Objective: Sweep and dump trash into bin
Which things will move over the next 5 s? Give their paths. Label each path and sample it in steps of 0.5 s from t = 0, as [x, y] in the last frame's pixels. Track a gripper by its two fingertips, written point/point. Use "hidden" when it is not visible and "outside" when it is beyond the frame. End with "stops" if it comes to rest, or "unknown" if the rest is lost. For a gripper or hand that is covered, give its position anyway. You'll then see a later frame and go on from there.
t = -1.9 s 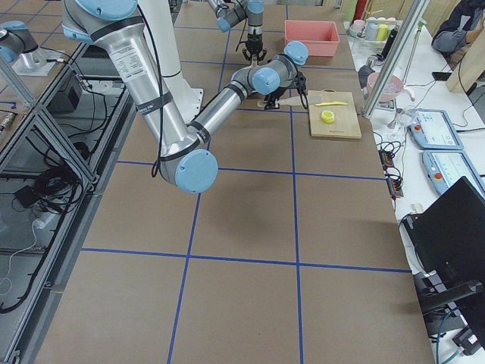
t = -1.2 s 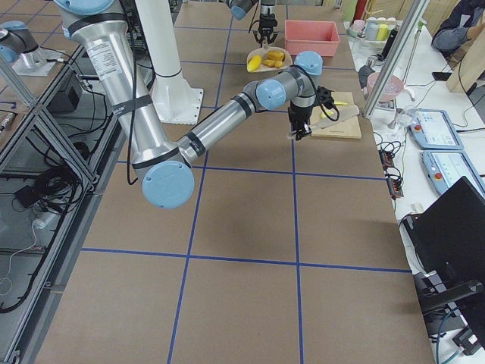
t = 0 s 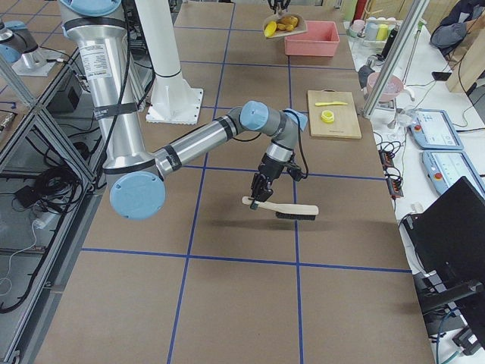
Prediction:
beige hand brush: [282, 209] [270, 217] [258, 225] [255, 232] [254, 237] stops
beige dustpan: [285, 24] [292, 16] [298, 8] [301, 7] [303, 6] [304, 6] [305, 7] [307, 8] [309, 8] [311, 8] [313, 8]
yellow toy corn: [271, 29] [277, 21] [284, 13] [287, 11] [289, 11] [291, 11] [292, 12] [293, 12] [295, 13] [298, 13] [300, 14]
tan toy ginger root: [285, 27] [291, 19] [297, 11] [300, 10] [302, 9] [304, 9] [304, 9] [305, 9] [307, 10] stops
orange-brown toy food piece: [289, 21] [296, 14] [302, 6] [305, 4] [306, 3] [308, 3] [309, 3] [310, 2] [313, 3] [315, 3] [317, 5]
robot's left gripper: [278, 22]/[273, 22] [283, 12]/[278, 12] [289, 8]/[285, 8] [294, 5]/[290, 4] [294, 5]/[290, 5] [295, 3]/[291, 4] [298, 0]/[293, 0] outside outside outside outside
robot's right gripper: [250, 205]/[252, 208] [241, 209]/[242, 213] [226, 221]/[226, 226] [221, 231]/[221, 236] [222, 237]/[223, 242] [224, 239]/[224, 244] [224, 237]/[225, 242] [227, 234]/[228, 240] [230, 224]/[232, 240] [236, 214]/[239, 230] [260, 214]/[264, 232]

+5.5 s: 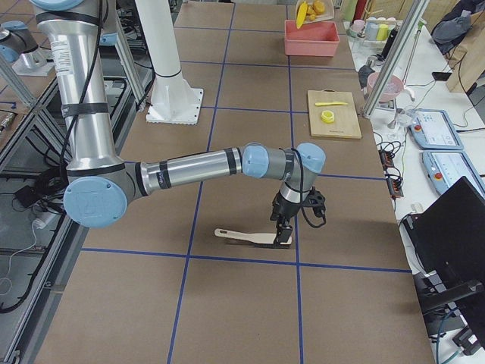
yellow toy corn: [302, 15] [302, 27] [300, 33] [297, 35] [294, 37] stops
robot's left gripper: outside outside outside outside outside outside outside outside outside outside [297, 6]/[292, 7]
robot's right gripper: [275, 231]/[279, 256] [251, 247]/[251, 276] [252, 249]/[253, 278] [254, 246]/[254, 274] [254, 245]/[255, 273] [253, 247]/[253, 276] [252, 249]/[252, 277] stops

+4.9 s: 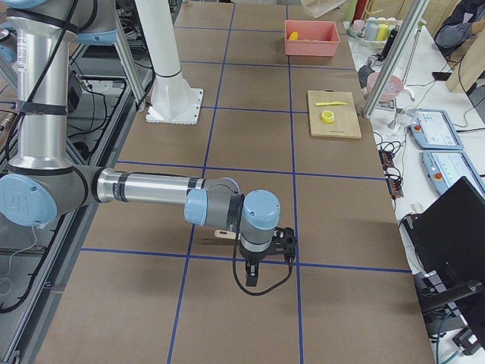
beige dustpan: [322, 5] [301, 30] [279, 53] [256, 76] [256, 78] stops
robot's left gripper: [299, 1]/[295, 3] [285, 29]/[280, 29] [269, 50]/[264, 50] [259, 64]/[254, 63] [257, 67]/[252, 65] [259, 69]/[254, 68] [261, 70]/[252, 68] [264, 66]/[250, 63] [277, 45]/[263, 45] [292, 16]/[280, 20] outside

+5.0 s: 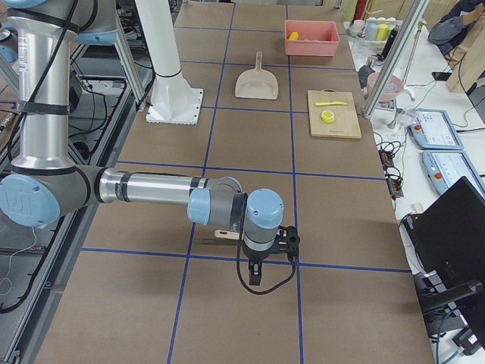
robot's left gripper: outside outside outside/[269, 1] outside/[268, 1] outside/[268, 2] outside/[267, 2] outside/[267, 2] outside/[266, 3] outside/[266, 3] outside/[270, 2] outside/[270, 1]
robot's right gripper: [253, 250]/[253, 279] [256, 248]/[255, 277] [261, 239]/[257, 266] [262, 235]/[259, 262] [263, 234]/[261, 261] stops

